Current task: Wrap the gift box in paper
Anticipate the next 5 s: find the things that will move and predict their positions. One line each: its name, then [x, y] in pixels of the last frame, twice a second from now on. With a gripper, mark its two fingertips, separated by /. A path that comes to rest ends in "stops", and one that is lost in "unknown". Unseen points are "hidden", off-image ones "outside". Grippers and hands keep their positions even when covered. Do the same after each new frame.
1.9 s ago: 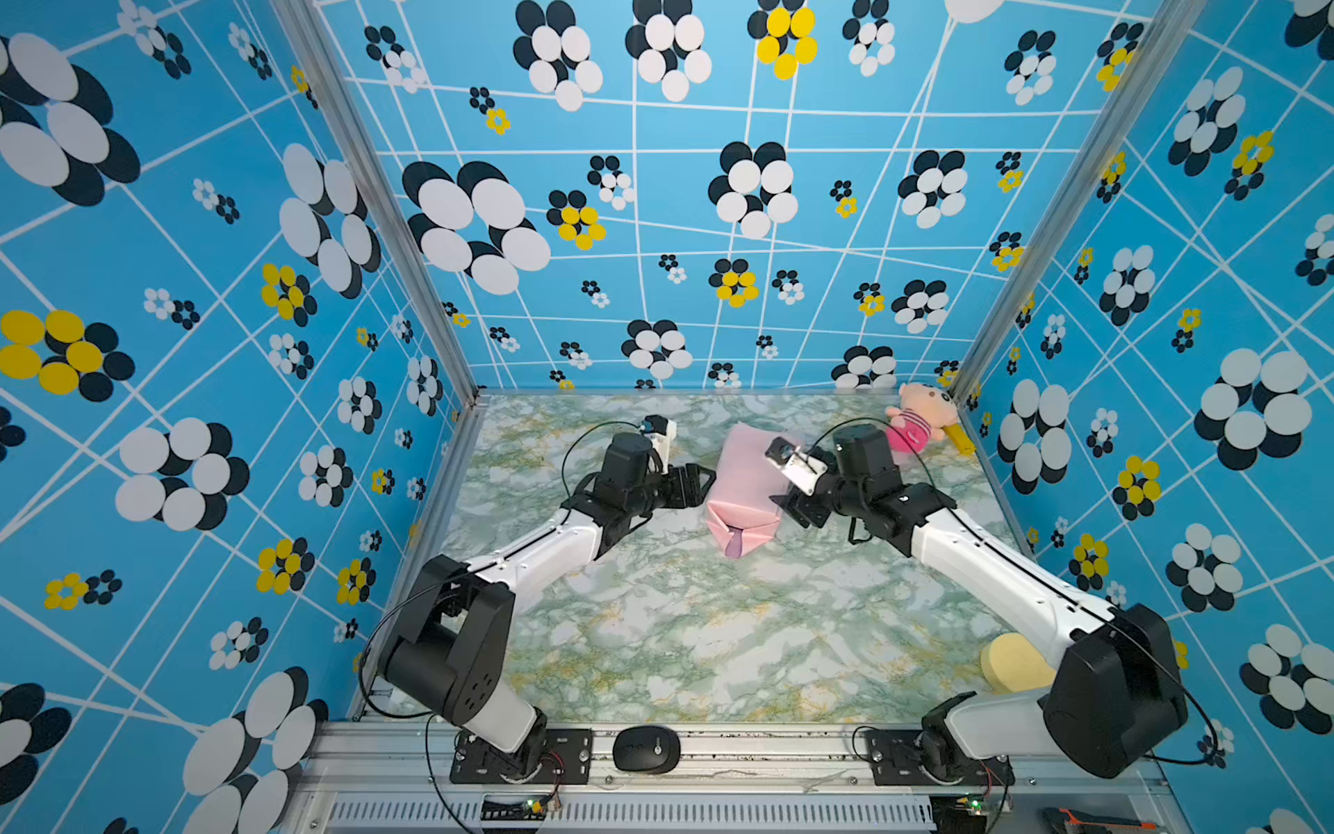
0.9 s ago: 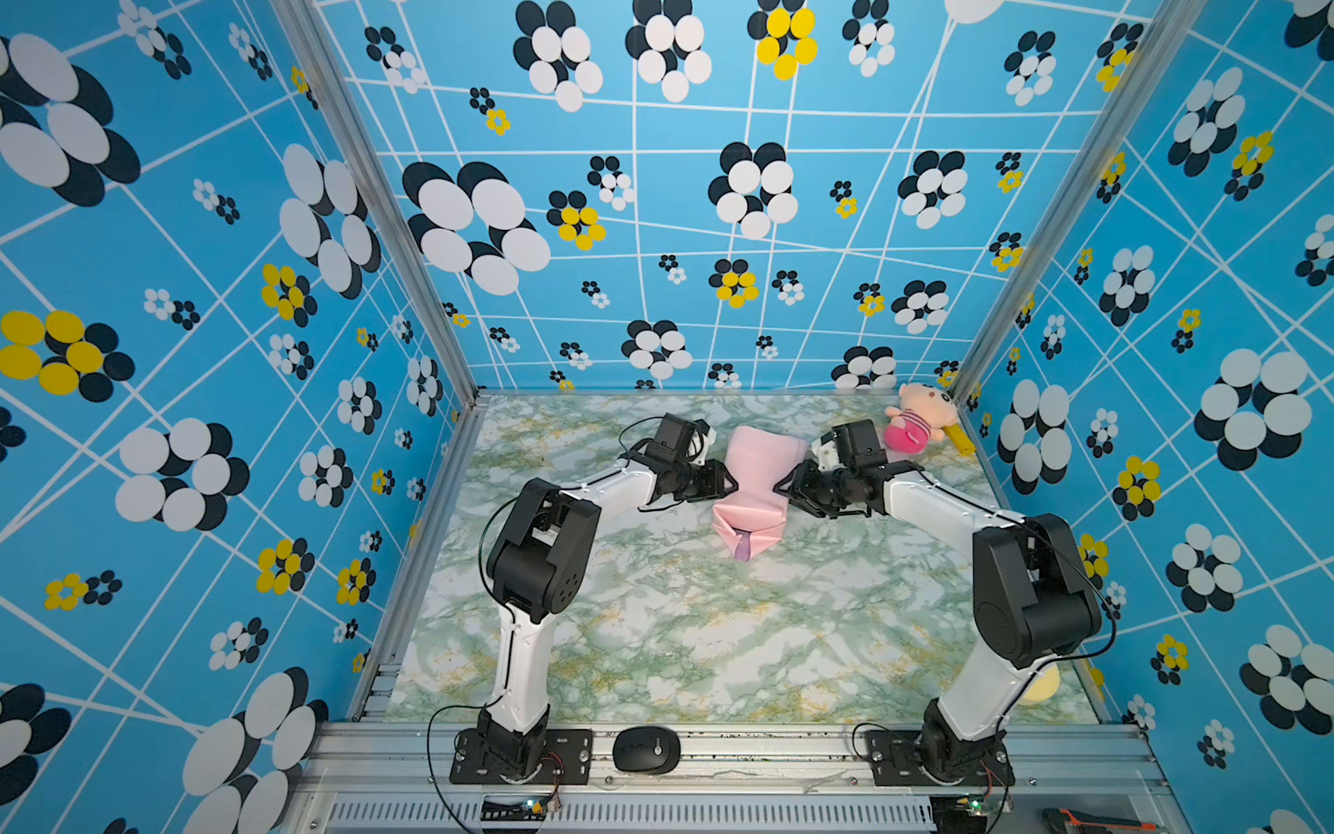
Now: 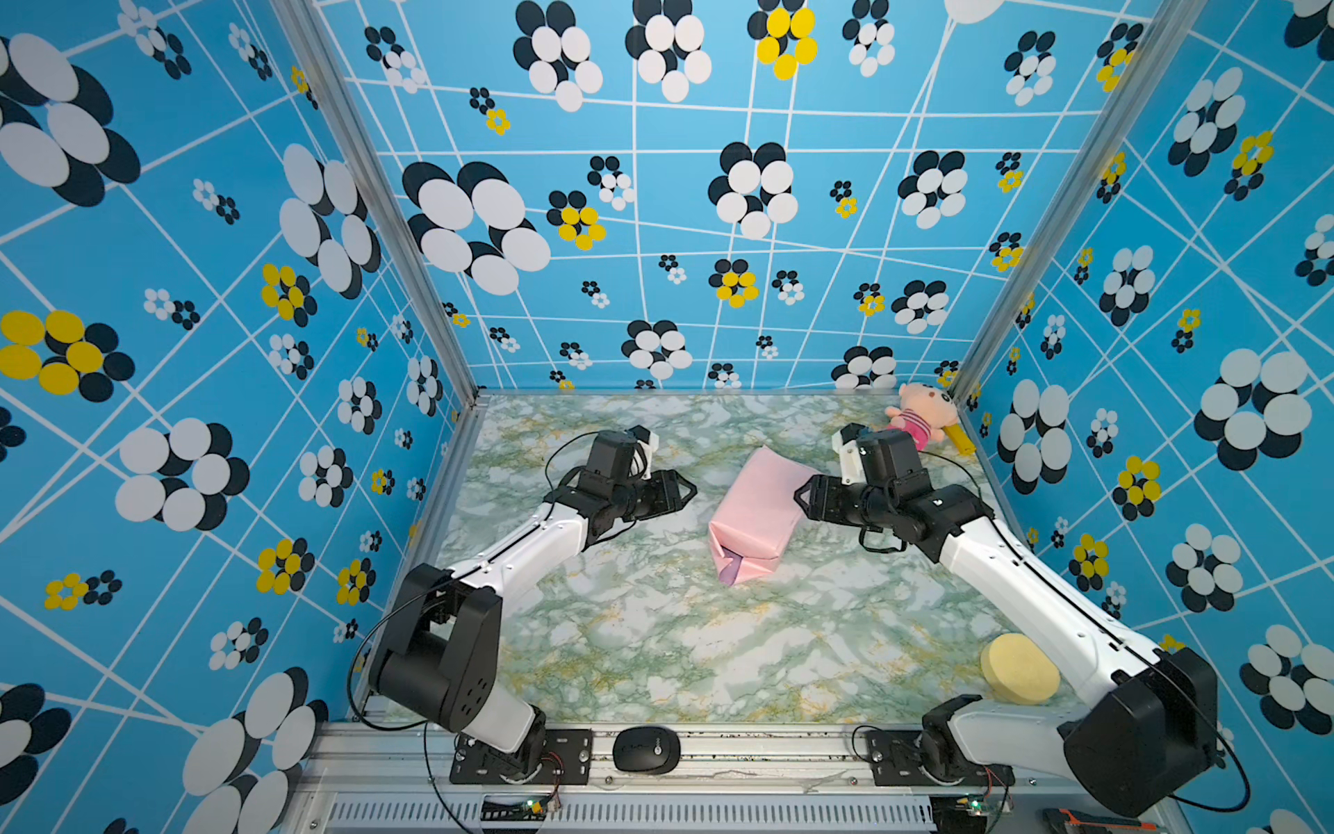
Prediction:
robot's left gripper: [675, 497]/[697, 490] [700, 505]/[723, 498] [717, 511]/[737, 506] [724, 553]/[745, 550] [717, 485]/[740, 488] [728, 501]/[746, 504] stops
robot's right gripper: [796, 496]/[825, 501] [777, 526]/[807, 539] [766, 509]/[790, 521] [741, 480]/[761, 490] [793, 474]/[814, 486] [793, 550]/[808, 565] [779, 545]/[791, 561] [772, 544]/[782, 557] stops

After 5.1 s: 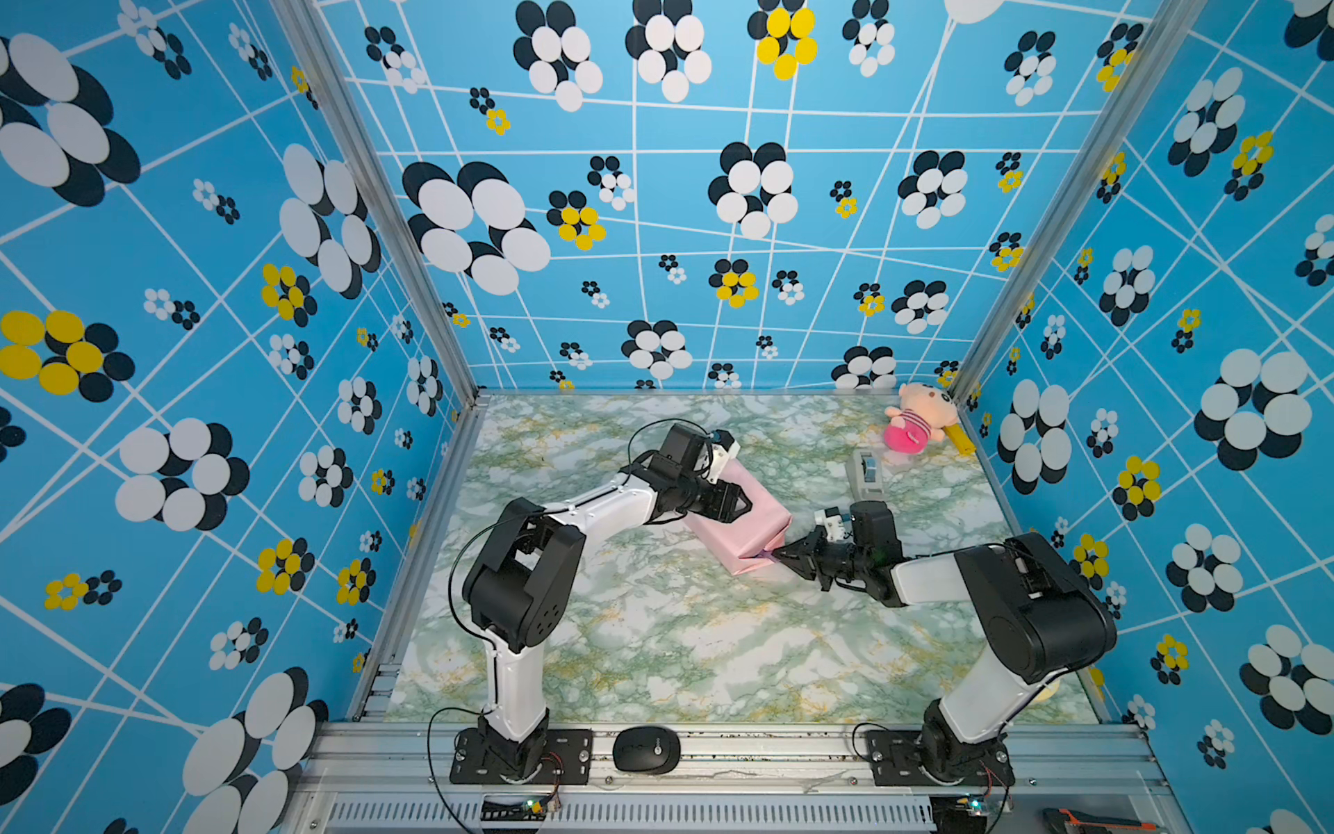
robot's left gripper: [728, 499]/[751, 506] [751, 515]/[772, 566] [744, 520]/[758, 571] [751, 512]/[766, 560] [749, 518]/[761, 552] [747, 517]/[759, 547] [746, 517]/[760, 545] [746, 516]/[761, 546] [746, 516]/[758, 537] stops
robot's right gripper: [773, 553]/[773, 554] [771, 547]/[771, 547] [771, 547]/[771, 547] [772, 546]/[772, 546] [771, 545]/[771, 546] [778, 527]/[782, 540] [777, 554]/[777, 554] [768, 533]/[768, 534] [770, 526]/[774, 534] [820, 498]/[834, 510] [885, 476]/[896, 485]

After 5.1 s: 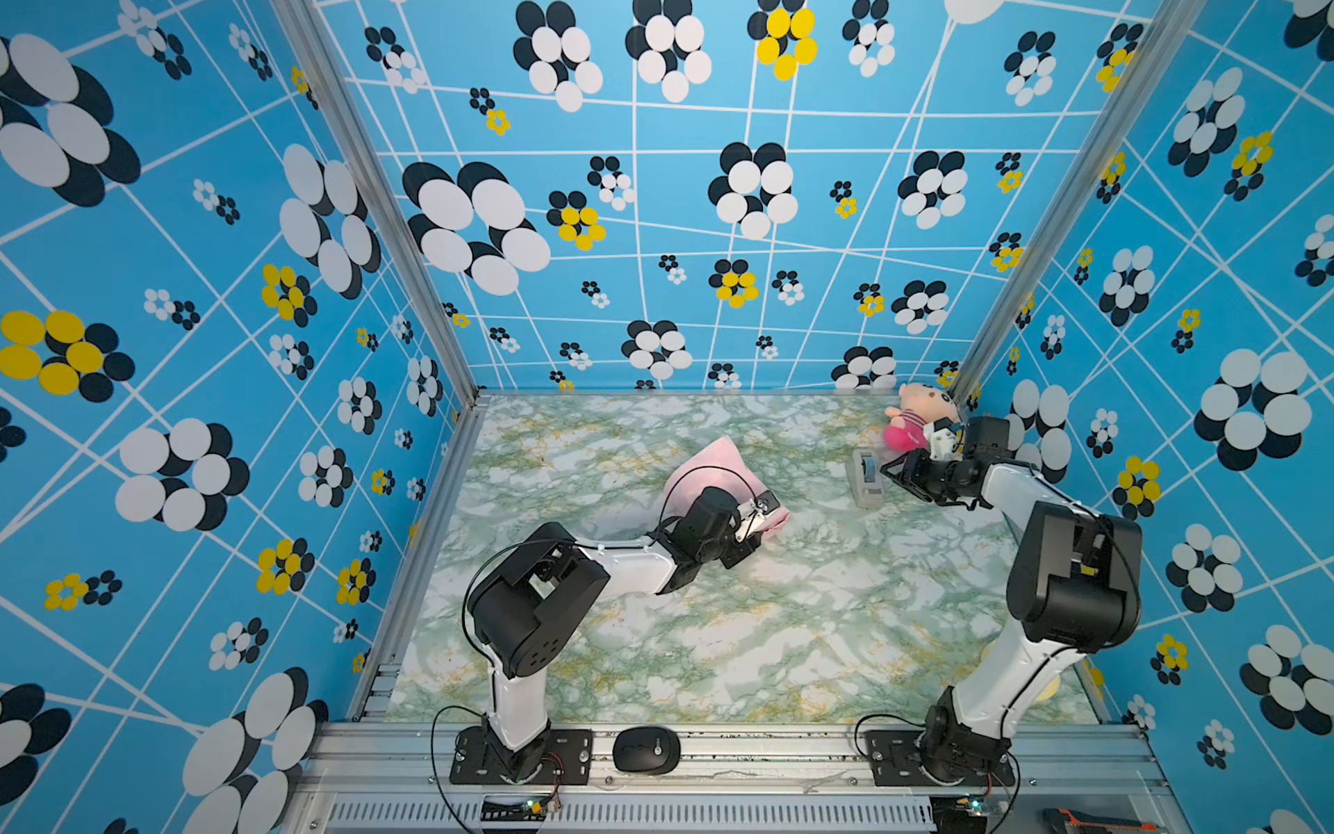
robot's right gripper: [882, 469]/[893, 477] [869, 471]/[878, 477] [866, 474]/[872, 479] [869, 478]/[872, 480] [868, 478]/[869, 478] [869, 477]/[869, 477] [875, 470]/[875, 471] [876, 497]/[876, 498] [882, 475]/[889, 484] [875, 471]/[883, 480] [866, 470]/[873, 478]

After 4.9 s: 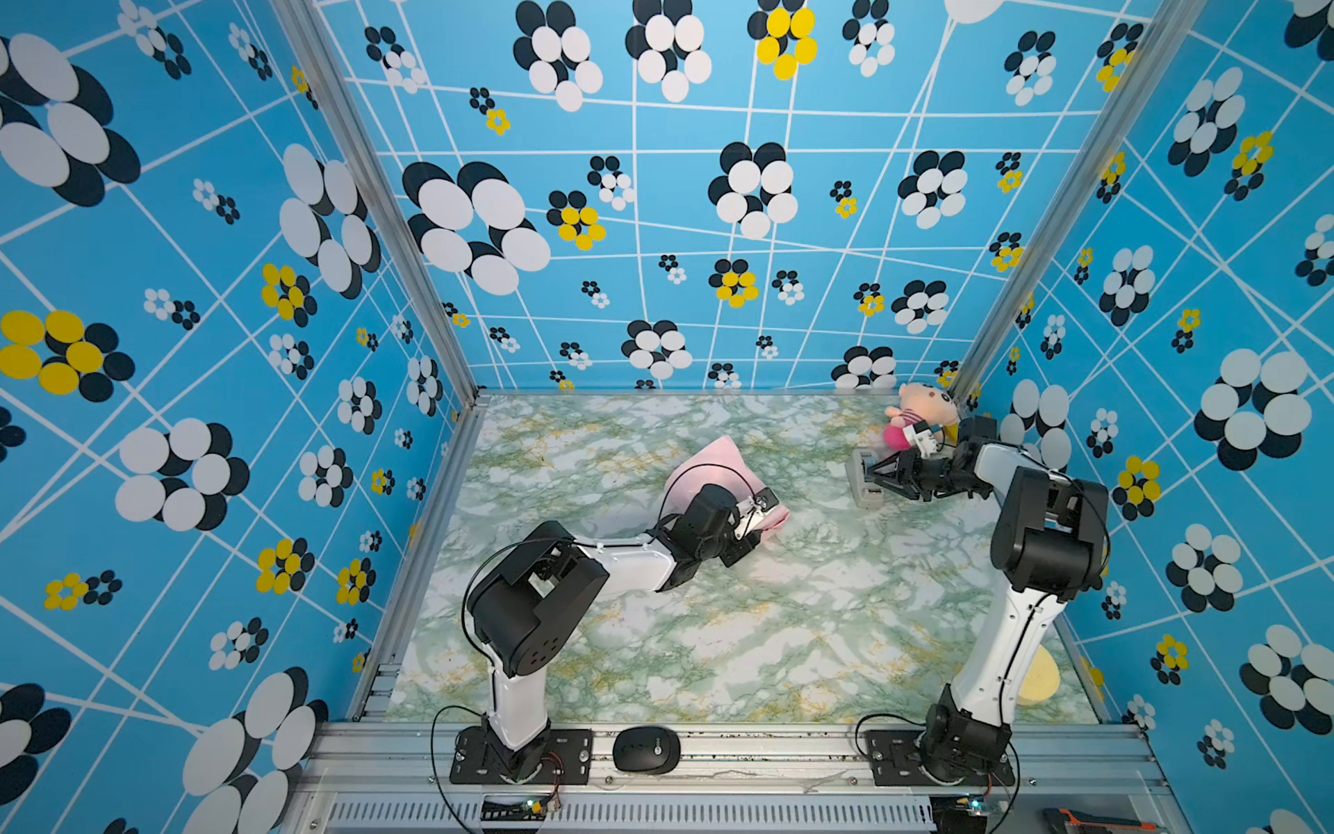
piece of clear tape: [869, 488] [869, 488] [869, 488] [867, 486] [870, 487] [871, 498] [869, 507] [869, 510] [876, 523] [836, 514] [779, 524]
robot's right gripper: [868, 471]/[875, 479] [867, 471]/[873, 478] [869, 476]/[873, 480] [866, 482]/[866, 482] [878, 474]/[878, 474] [874, 503]/[874, 503] [873, 506]/[873, 506] [873, 510]/[873, 510] [882, 523]/[882, 523] [848, 508]/[849, 509] [779, 517]/[779, 517]

